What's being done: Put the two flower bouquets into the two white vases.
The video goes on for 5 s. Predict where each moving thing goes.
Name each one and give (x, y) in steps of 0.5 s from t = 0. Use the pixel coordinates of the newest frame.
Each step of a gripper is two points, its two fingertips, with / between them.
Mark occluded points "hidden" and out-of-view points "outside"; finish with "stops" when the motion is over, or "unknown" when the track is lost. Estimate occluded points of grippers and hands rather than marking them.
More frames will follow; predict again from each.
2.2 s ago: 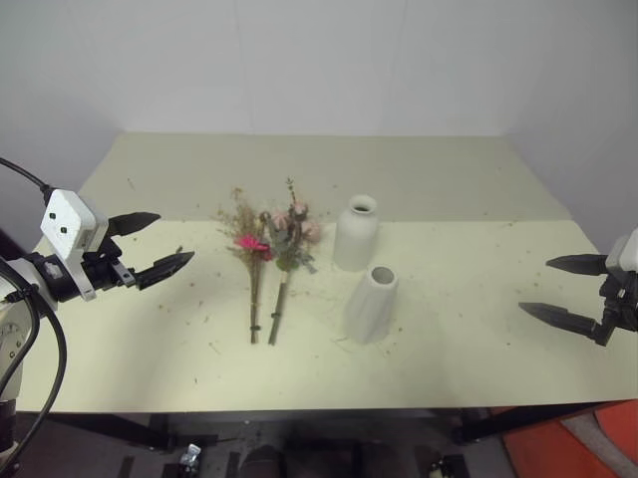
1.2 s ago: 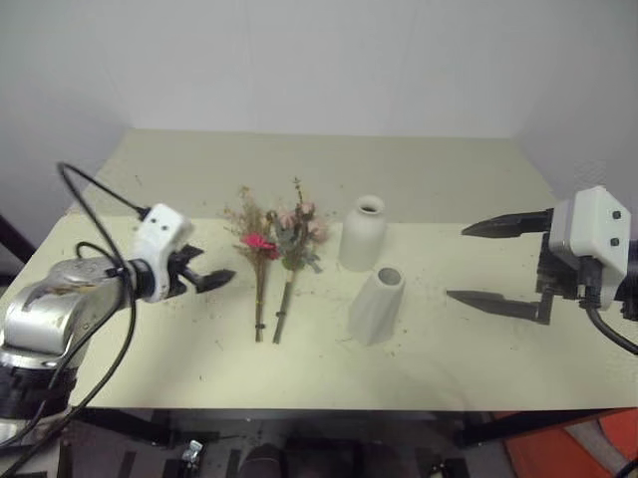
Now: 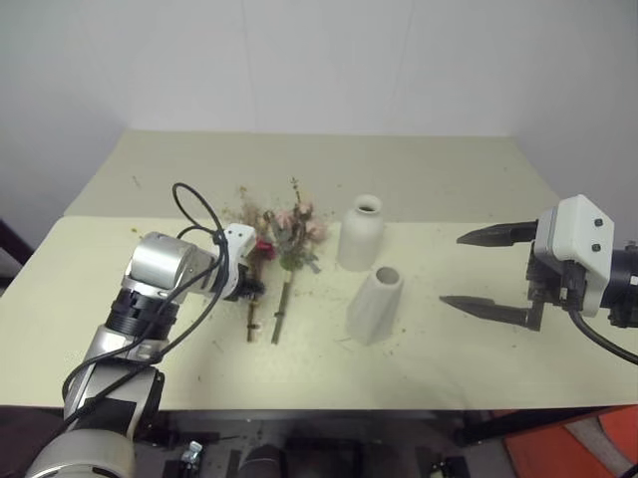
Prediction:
bright pink daisy bouquet: (250, 254) (242, 180) (222, 89) (219, 46) (283, 51) (339, 66) (364, 83) (375, 108) (381, 137) stops
left gripper: (255, 284)/(263, 290) (252, 221)/(259, 223) (251, 140)/(257, 139) (266, 92)/(271, 90) (323, 103)/(328, 101) (364, 125)/(370, 123) (376, 144)/(382, 144) (359, 153)/(374, 160) (326, 158)/(355, 177) (300, 213)/(318, 226) (293, 261)/(303, 270)
right gripper: (457, 241)/(439, 298) (464, 236)/(444, 292) (473, 232)/(449, 286) (483, 225)/(447, 274) (488, 230)/(446, 275) (498, 234)/(451, 276) (500, 238)/(453, 279) (498, 242)/(453, 283) (497, 245)/(455, 285) (485, 245)/(445, 286) (476, 248)/(439, 290)

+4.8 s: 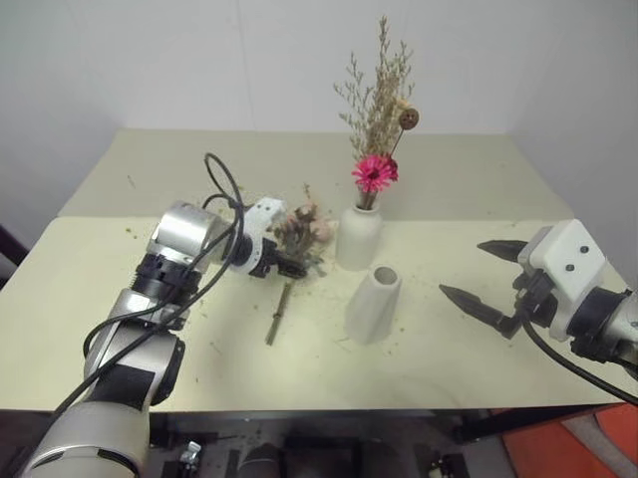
pale pink rose bouquet: (296, 254) (293, 242) (291, 230) (256, 171) (308, 52) (404, 72) (419, 82) (435, 95) (447, 119) (455, 139) (448, 139)
left gripper: (296, 263)/(306, 273) (288, 259)/(297, 267) (281, 254)/(288, 261) (251, 210)/(258, 215) (324, 109)/(331, 111) (410, 140)/(415, 145) (423, 155)/(428, 160) (431, 174)/(435, 180) (430, 207)/(433, 214) (429, 224)/(431, 233) (425, 224)/(427, 233)
right gripper: (477, 245)/(439, 286) (475, 253)/(439, 297) (474, 262)/(440, 307) (480, 265)/(449, 313) (508, 265)/(475, 313) (539, 280)/(498, 327) (525, 308)/(489, 356) (527, 303)/(489, 350) (526, 300)/(488, 346) (531, 296)/(492, 342) (531, 294)/(492, 339)

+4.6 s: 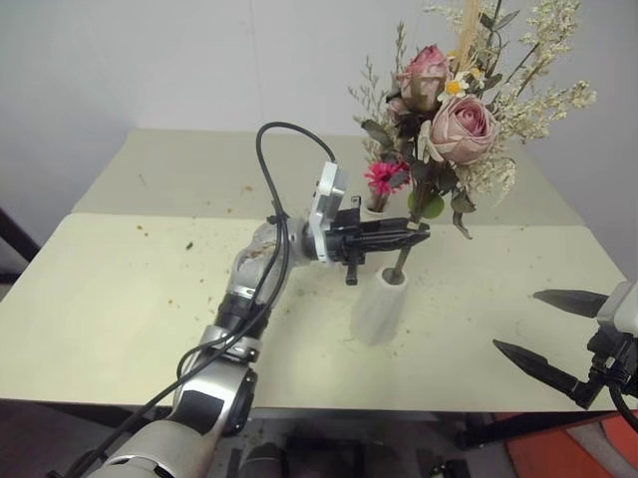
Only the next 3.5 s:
pale pink rose bouquet: (452, 141) (447, 138) (442, 141) (441, 167) (439, 193) (439, 209) stops
left gripper: (429, 225)/(431, 234) (424, 223)/(426, 232) (410, 221)/(412, 233) (360, 217)/(366, 241) (311, 213)/(320, 249) (250, 205)/(267, 252) (193, 211)/(220, 259) (165, 216)/(201, 260)
right gripper: (532, 295)/(492, 340) (531, 294)/(491, 338) (530, 293)/(491, 338) (533, 292)/(495, 338) (536, 292)/(498, 339) (544, 283)/(511, 333) (557, 259)/(533, 308) (542, 253)/(525, 302)

